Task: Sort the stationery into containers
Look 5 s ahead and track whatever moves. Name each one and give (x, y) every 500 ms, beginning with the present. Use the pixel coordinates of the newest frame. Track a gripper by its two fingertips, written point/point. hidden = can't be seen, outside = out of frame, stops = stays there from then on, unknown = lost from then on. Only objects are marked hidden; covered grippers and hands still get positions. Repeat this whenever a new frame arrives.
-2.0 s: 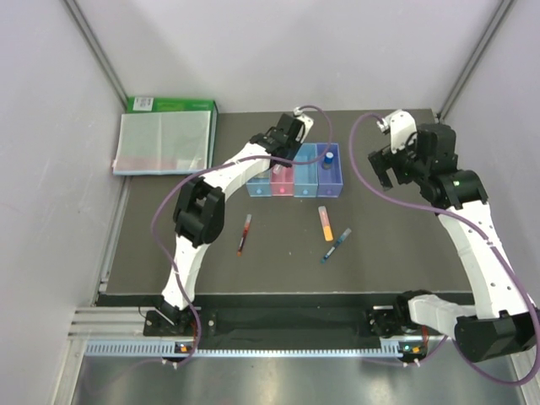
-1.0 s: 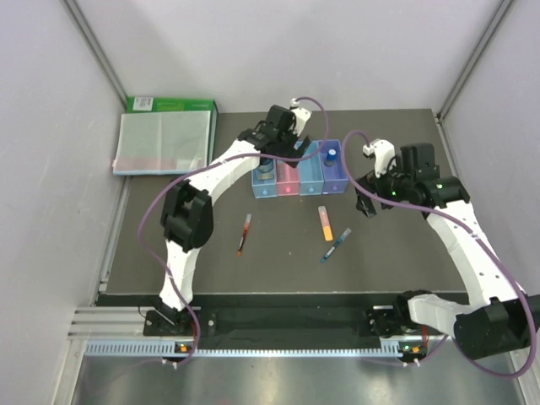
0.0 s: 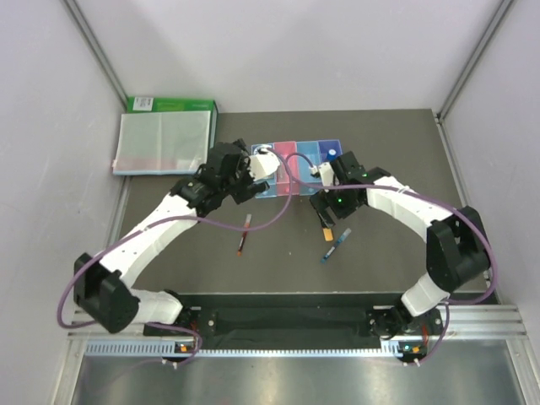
orange highlighter: (325, 224) (325, 224) (325, 224) (322, 224) (336, 205) (347, 181) (352, 168) (355, 159) stops
robot's left gripper: (232, 158)/(248, 185) (212, 147)/(233, 173) (214, 140)/(235, 167) (214, 140)/(236, 166) (232, 165)/(254, 190) (266, 164)/(284, 187) (294, 153)/(311, 168) (328, 152)/(339, 159) (331, 143)/(341, 159) (320, 149)/(324, 179) (315, 127)/(318, 153)
robot's right gripper: (323, 226)/(343, 211) (323, 231)/(337, 222) (321, 234)/(332, 226) (327, 229)/(328, 228) (340, 209)/(342, 207) (348, 185)/(350, 183) (357, 177)/(359, 176) (360, 168)/(362, 167) stops

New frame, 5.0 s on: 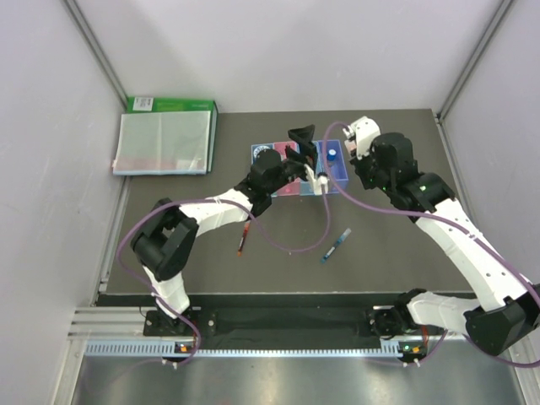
orange highlighter: (355, 158) (352, 165) (350, 168) (350, 172) (350, 180) (349, 182) (330, 176) (315, 144) (301, 148) (289, 142) (290, 155)
robot's left gripper: (315, 127)/(318, 153) (335, 146)/(335, 156) (342, 159)/(341, 164) (346, 158)/(344, 163) (348, 156)/(347, 158) (346, 160)/(345, 160) (319, 162)/(319, 164) (300, 148)/(301, 151) (298, 170)/(300, 173) (287, 156)/(289, 157) (286, 172)/(289, 172)
robot's right gripper: (361, 168)/(364, 167) (357, 174)/(360, 172) (355, 176)/(358, 174) (355, 178)/(357, 176) (354, 180)/(356, 178) (342, 187)/(367, 171) (348, 185)/(377, 166) (355, 182)/(386, 164) (376, 177)/(412, 165) (379, 176)/(415, 165) (380, 176)/(416, 165)

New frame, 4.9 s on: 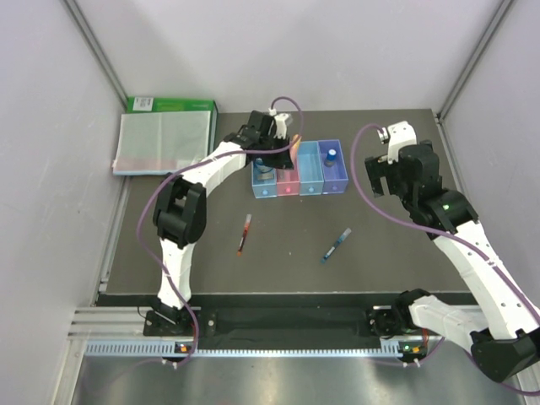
orange highlighter: (291, 153) (287, 162) (287, 167) (287, 167) (286, 168) (284, 170) stops
robot's left gripper: (290, 167)/(292, 167) (284, 177)/(286, 177) (282, 172)/(290, 172) (280, 171)/(289, 171) (280, 172)/(289, 173) (277, 176)/(285, 178) (278, 169)/(289, 173) (256, 174)/(278, 184) (226, 218)/(251, 227) (230, 224)/(252, 231) (246, 223)/(247, 224)
robot's right gripper: (380, 176)/(416, 165) (380, 176)/(417, 165) (380, 176)/(416, 165) (378, 176)/(414, 165) (379, 176)/(415, 165) (379, 176)/(415, 165) (378, 176)/(414, 165) (370, 182)/(404, 170) (366, 187)/(399, 172) stops

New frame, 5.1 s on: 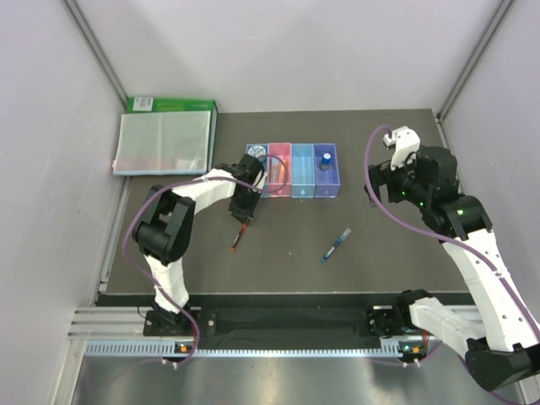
red pen: (241, 233) (250, 227) (270, 210) (296, 174) (301, 165) (302, 160) (299, 166) (296, 171) stops
robot's left gripper: (246, 223)/(247, 223) (253, 222)/(254, 222) (280, 194)/(280, 194) (303, 161)/(303, 161) (303, 142)/(303, 142) (301, 147)/(305, 147) (295, 145)/(302, 145) (281, 139)/(287, 144) (281, 217)/(283, 224) (305, 222)/(305, 230) (320, 232)/(319, 239)
robot's right gripper: (367, 186)/(399, 173) (368, 186)/(400, 173) (371, 185)/(403, 172) (373, 185)/(407, 172) (374, 189)/(407, 177) (373, 189)/(406, 177) (367, 204)/(398, 194) (357, 217)/(385, 207) (370, 223)/(397, 206) (383, 212)/(412, 201) (401, 189)/(435, 186)

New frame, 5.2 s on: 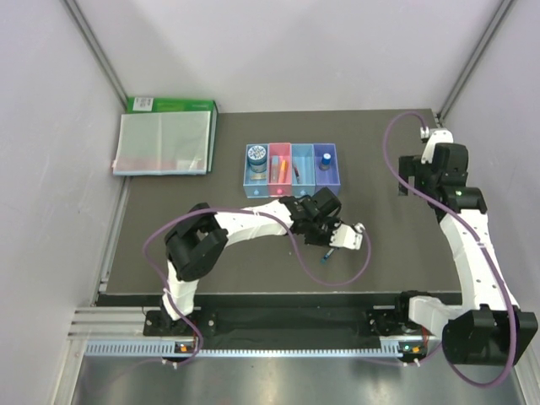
robot's left gripper: (326, 236)/(324, 244) (321, 247)/(318, 254) (329, 254)/(325, 261) (332, 255)/(328, 261) (347, 240)/(345, 245) (344, 224)/(343, 228) (328, 207)/(327, 211) (331, 204)/(330, 209) (318, 230)/(317, 233) (323, 250)/(322, 253) (337, 247)/(336, 250)

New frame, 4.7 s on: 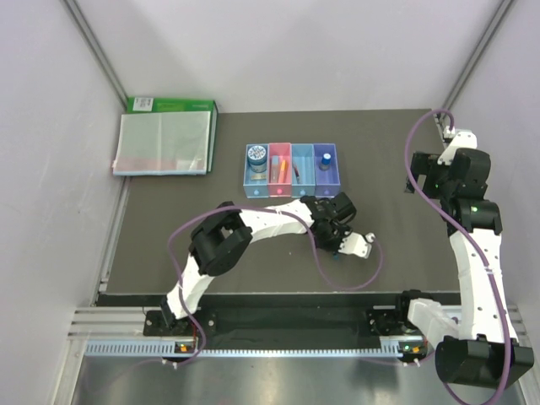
blue pen: (332, 239) hidden (334, 236) (334, 236) (334, 236) (334, 236) (334, 236) (328, 230) (314, 211) (304, 175) (307, 158)
robot's left gripper: (330, 248)/(329, 251) (332, 247)/(330, 250) (292, 216)/(290, 249) (246, 188)/(257, 222) (224, 176)/(242, 205) (219, 169)/(239, 197) (212, 161)/(233, 188) (205, 156)/(228, 182) stops
robot's right gripper: (410, 177)/(446, 181) (407, 178)/(442, 181) (393, 184)/(425, 184) (357, 207)/(384, 195) (338, 227)/(362, 213) (320, 232)/(339, 219) (324, 229)/(330, 225) (322, 221)/(322, 221) (305, 203)/(306, 202) (293, 156)/(293, 156) (303, 148)/(304, 148)

